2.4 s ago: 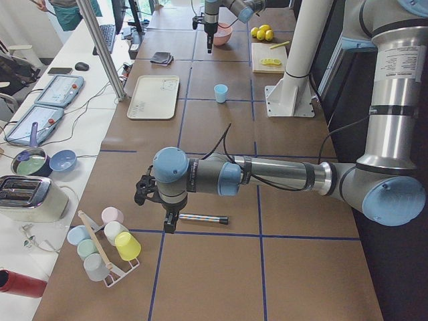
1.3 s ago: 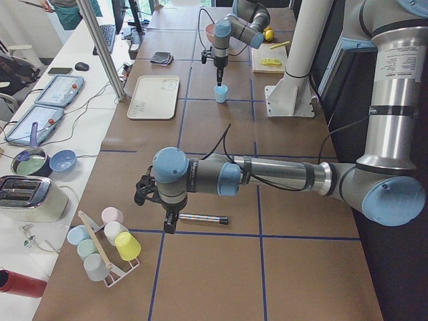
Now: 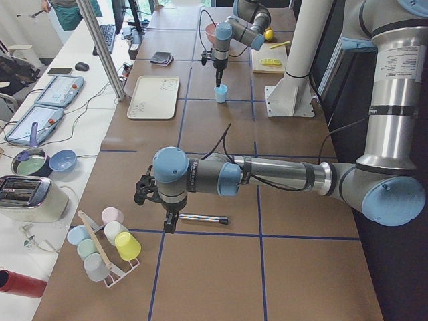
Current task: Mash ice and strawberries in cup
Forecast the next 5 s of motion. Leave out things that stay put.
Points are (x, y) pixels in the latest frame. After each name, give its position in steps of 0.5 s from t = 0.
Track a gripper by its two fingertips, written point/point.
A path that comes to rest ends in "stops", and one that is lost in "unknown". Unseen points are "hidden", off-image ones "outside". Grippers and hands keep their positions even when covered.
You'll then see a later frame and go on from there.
robot's left gripper: (173, 227)/(179, 203) (173, 228)/(179, 203) (172, 227)/(179, 203) (172, 227)/(179, 203) (173, 215)/(179, 191) (194, 186)/(195, 166) (206, 177)/(206, 160) (211, 179)/(211, 163) (212, 185)/(212, 169) stops
robot's right gripper: (218, 88)/(218, 86) (218, 88)/(218, 85) (218, 89)/(219, 83) (218, 89)/(219, 79) (216, 80)/(218, 71) (204, 57)/(205, 49) (197, 37)/(196, 29) (198, 25)/(196, 18) (200, 18)/(198, 11) stops

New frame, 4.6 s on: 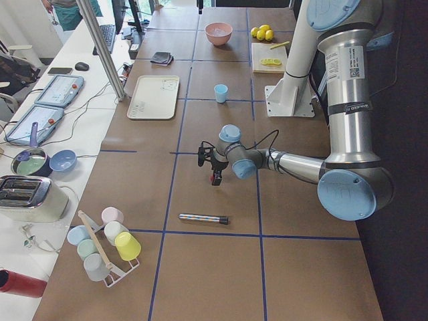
red strawberry: (213, 178) (213, 178) (213, 172) (213, 163) (213, 152) (213, 115) (217, 96) (222, 86) (223, 84) hidden hidden
robot's left gripper: (213, 184)/(214, 170) (214, 184)/(214, 172) (214, 183)/(214, 174) (212, 177)/(213, 172) (211, 155)/(211, 150) (209, 114)/(208, 110) (218, 94)/(217, 90) (222, 88)/(221, 84) (225, 84)/(224, 81) (222, 86)/(221, 83) (221, 87)/(220, 84)
robot's right gripper: (200, 16)/(198, 9) (200, 16)/(198, 9) (200, 16)/(198, 9) (200, 15)/(198, 9) (201, 11)/(199, 5) (202, 3)/outside (205, 4)/outside stops

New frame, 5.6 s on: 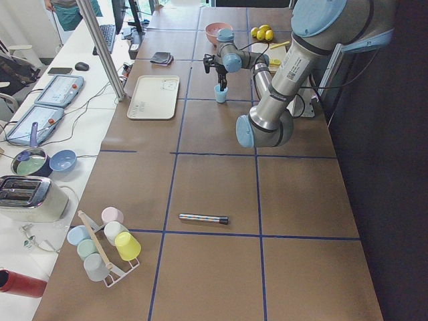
robot's left gripper: (222, 91)/(220, 84) (222, 91)/(220, 81) (213, 96)/(212, 85) (191, 126)/(194, 114) (177, 166)/(182, 151) (175, 206)/(181, 188) (184, 222)/(188, 204) (187, 225)/(189, 206) (188, 225)/(190, 207) (191, 225)/(193, 207) (192, 227)/(194, 209)

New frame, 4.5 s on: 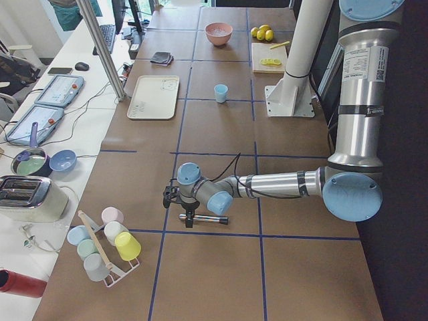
steel muddler with black tip: (204, 218) (204, 218) (204, 218) (202, 212) (199, 200) (189, 169) (178, 134) (174, 102) (188, 80) (197, 71) (203, 71)
robot's left gripper: (190, 225)/(193, 207) (192, 227)/(194, 209) (193, 225)/(194, 212) (193, 221)/(193, 215) (190, 204)/(191, 198) (171, 168)/(173, 163) (158, 127)/(161, 123) (163, 95)/(166, 91) (179, 73)/(182, 69) (195, 67)/(199, 63) (200, 63)/(204, 60)

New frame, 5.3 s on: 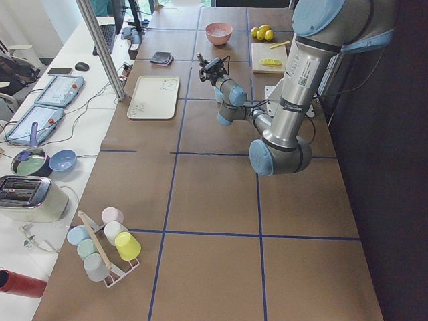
steel muddler with black tip: (206, 70) (203, 67) (208, 67) (215, 68) (221, 69) (220, 70) (218, 70) (215, 70) (215, 73) stops
robot's left gripper: (200, 64)/(204, 61) (198, 60)/(202, 57) (208, 62)/(212, 59) (215, 63)/(219, 61) (218, 65)/(222, 62) (217, 62)/(220, 59) (211, 60)/(215, 58) (210, 64)/(214, 61) (210, 68)/(214, 65) (211, 72)/(214, 69) (210, 72)/(214, 69)

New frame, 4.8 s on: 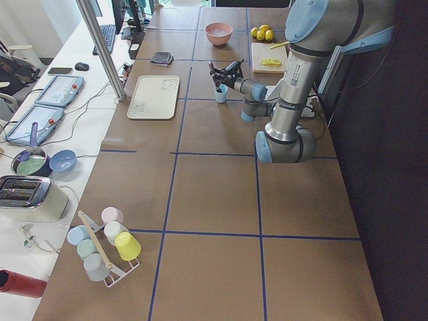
steel muddler with black tip: (215, 79) (215, 72) (213, 66) (205, 64) (193, 83) (189, 108) (191, 136) (193, 164) (197, 185) (202, 204) (204, 211)
robot's left gripper: (210, 72)/(214, 70) (210, 69)/(213, 66) (210, 57)/(214, 54) (199, 57)/(203, 54) (183, 79)/(186, 74) (177, 109)/(179, 104) (176, 134)/(176, 129) (182, 166)/(182, 160) (188, 190)/(189, 184) (191, 208)/(192, 203) (194, 217)/(195, 212)

